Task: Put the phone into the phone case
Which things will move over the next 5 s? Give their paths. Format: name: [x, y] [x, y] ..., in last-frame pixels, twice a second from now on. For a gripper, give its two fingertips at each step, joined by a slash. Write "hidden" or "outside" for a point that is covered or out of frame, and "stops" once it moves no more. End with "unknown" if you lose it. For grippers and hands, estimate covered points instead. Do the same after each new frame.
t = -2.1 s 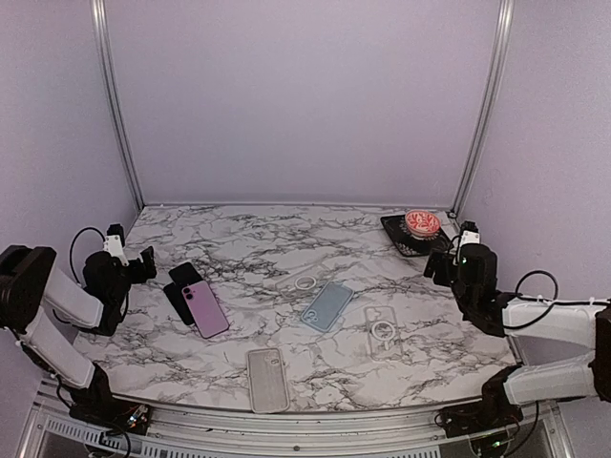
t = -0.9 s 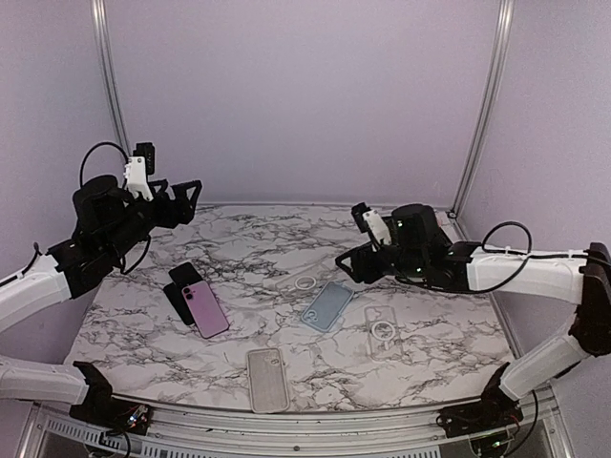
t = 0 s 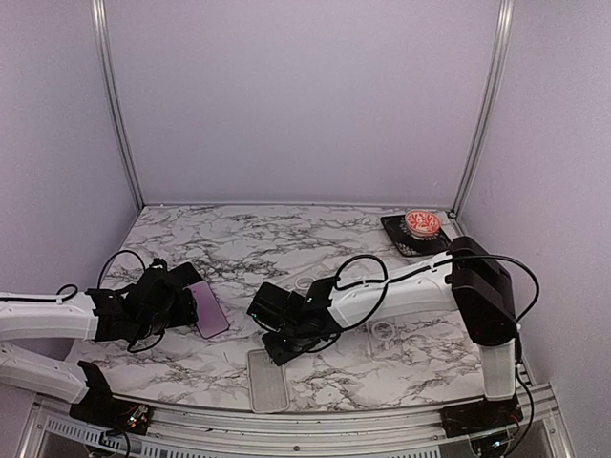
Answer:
pink phone with black screen: [205, 309] [205, 309] [205, 309] [205, 309] [205, 309] [205, 314] [214, 316] [224, 317] [223, 321] [226, 324] [231, 326]
pale pinkish-grey phone case: [267, 380] [287, 356] [288, 340] stops
robot's left gripper: [164, 308]/[195, 302] [161, 307]/[194, 299] [169, 317]/[195, 304] [151, 285]/[182, 269] [151, 288]/[183, 273] [151, 287]/[183, 274] [159, 290]/[190, 276] [192, 312]/[209, 298] [201, 307]/[214, 296] [212, 307]/[218, 301] [222, 304]/[224, 303]
robot's right gripper: [273, 355]/[289, 348] [289, 338]/[289, 338] [268, 312]/[296, 296] [199, 319]/[227, 298] [198, 336]/[226, 313] [207, 334]/[228, 317] [219, 341]/[239, 323] [226, 336]/[243, 321] [226, 341]/[242, 324] [229, 341]/[242, 318] [236, 344]/[252, 312]

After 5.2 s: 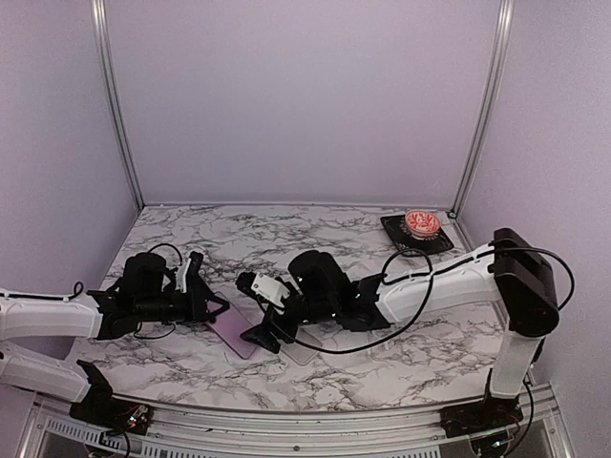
pink phone with black screen: [233, 326] [243, 316] [247, 266] [248, 210] [254, 208] [251, 213] [245, 207] [231, 212] [222, 222] [249, 256] [277, 270]
robot's left gripper: [226, 305]/[228, 305] [242, 285]/[243, 286] [210, 247]/[235, 261] [192, 220]/[214, 213] [212, 207]/[225, 203] [225, 203]/[230, 201] [221, 203]/[222, 202] [225, 208]/[226, 208] [206, 210]/[208, 211] [241, 250]/[242, 252] [236, 237]/[251, 257]
robot's right gripper: [243, 335]/[259, 299] [258, 319]/[258, 310] [265, 285]/[266, 284] [274, 222]/[276, 220] [271, 220]/[273, 219] [269, 225]/[270, 223] [261, 221]/[262, 219] [247, 238]/[262, 212] [235, 251]/[255, 197] [265, 281]/[261, 258] [267, 274]/[267, 272]

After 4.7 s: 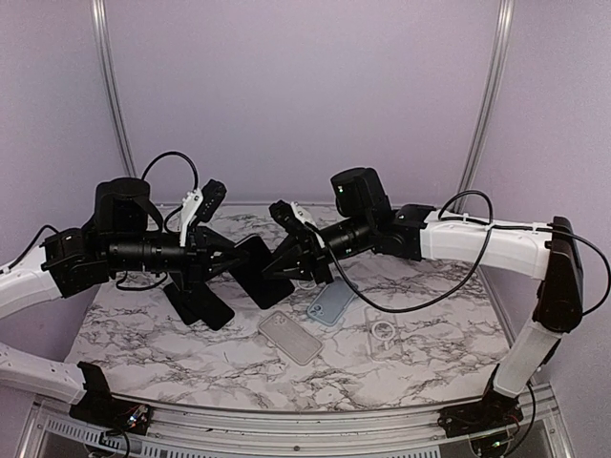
pink phone with black screen: [261, 272] [291, 268] [316, 300] [311, 317] [300, 306] [295, 267] [284, 260] [292, 259] [314, 259] [329, 301] [326, 329]
robot's left gripper: [246, 254]/[247, 256] [214, 246]/[241, 258] [232, 325]/[241, 329] [253, 330]/[260, 333] [259, 328]/[266, 331] [242, 281]/[250, 310] [270, 275]/[275, 300] [279, 291]/[280, 294] [272, 287]/[280, 301] [238, 322]/[251, 328] [262, 319]/[274, 325]
robot's right gripper: [264, 274]/[263, 270] [293, 271]/[294, 270] [316, 301]/[317, 300] [309, 318]/[311, 317] [304, 306]/[305, 306] [302, 274]/[302, 273] [289, 265]/[288, 262] [286, 263]/[283, 246] [306, 248]/[306, 245] [330, 303]/[331, 302] [322, 316]/[323, 315]

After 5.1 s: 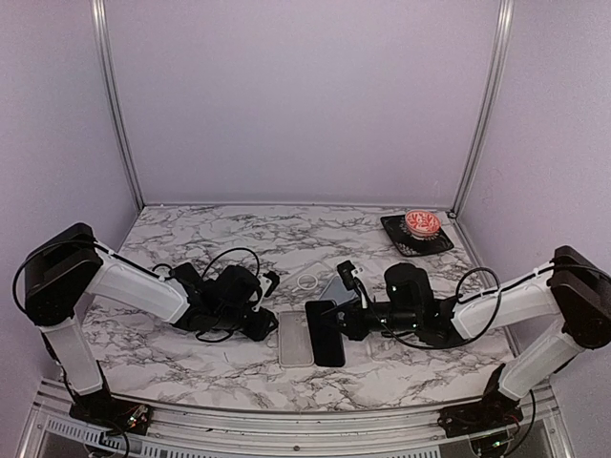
pink phone with black screen: [326, 333] [322, 314] [304, 296] [295, 308] [293, 309] [304, 327] [297, 325] [299, 335] stops
robot's left gripper: [264, 319]/[277, 326] [261, 319]/[274, 328] [271, 305]/[281, 336] [288, 329]/[288, 334] [287, 331]/[287, 333] [251, 327]/[263, 344] [241, 332]/[255, 346] [246, 332]/[259, 346] [253, 352]/[262, 365] [260, 322]/[275, 344] [272, 278]/[288, 289]
robot's right gripper: [321, 317]/[323, 316] [319, 299]/[320, 297] [306, 288]/[306, 285] [298, 296]/[298, 292] [292, 288]/[292, 284] [299, 306]/[299, 304] [293, 304]/[294, 302] [295, 318]/[295, 315] [294, 320]/[294, 318] [294, 317]/[294, 314] [293, 314]/[293, 312]

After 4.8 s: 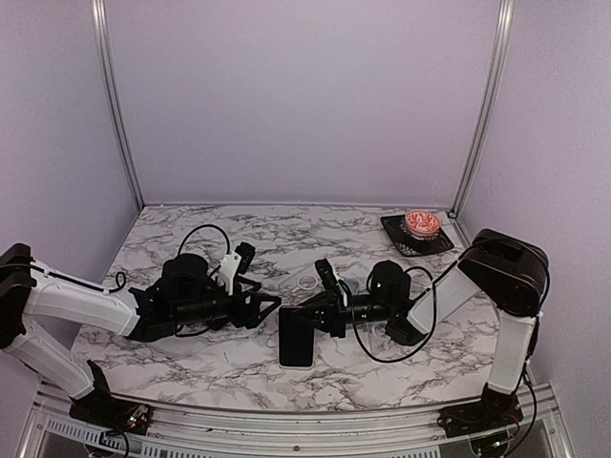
robot's left gripper: [260, 287]/[280, 301] [280, 286]/[292, 296] [284, 288]/[295, 294] [289, 292]/[299, 298] [275, 287]/[293, 298] [259, 293]/[280, 303] [259, 314]/[279, 324] [272, 334]/[282, 342] [274, 340]/[284, 348] [268, 338]/[281, 349] [262, 328]/[274, 336]
robot's right gripper: [292, 316]/[292, 314] [293, 311]/[293, 310] [295, 309]/[295, 307] [295, 308]/[296, 304] [294, 307]/[295, 303] [296, 308]/[298, 302] [300, 311]/[302, 305] [298, 312]/[300, 306] [298, 315]/[302, 304] [298, 285]/[309, 270] [322, 305]/[331, 302]

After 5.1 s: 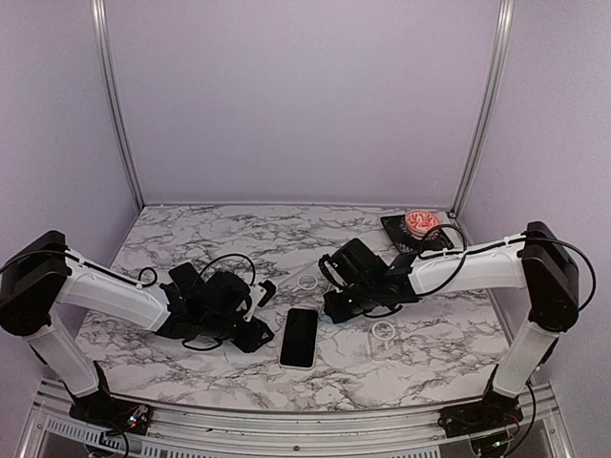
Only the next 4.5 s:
robot's left gripper: [261, 330]/[272, 337] [277, 346]/[286, 355] [261, 315]/[281, 323] [278, 322]/[288, 325] [283, 330]/[291, 333] [283, 331]/[290, 334] [256, 277]/[279, 283] [235, 271]/[269, 278] stops
robot's right gripper: [327, 310]/[333, 308] [322, 326]/[325, 326] [320, 315]/[335, 310] [317, 321]/[320, 320] [316, 324]/[316, 324] [316, 321]/[317, 321] [295, 341]/[332, 328] [286, 361]/[324, 346] [287, 362]/[319, 349] [288, 360]/[318, 346]

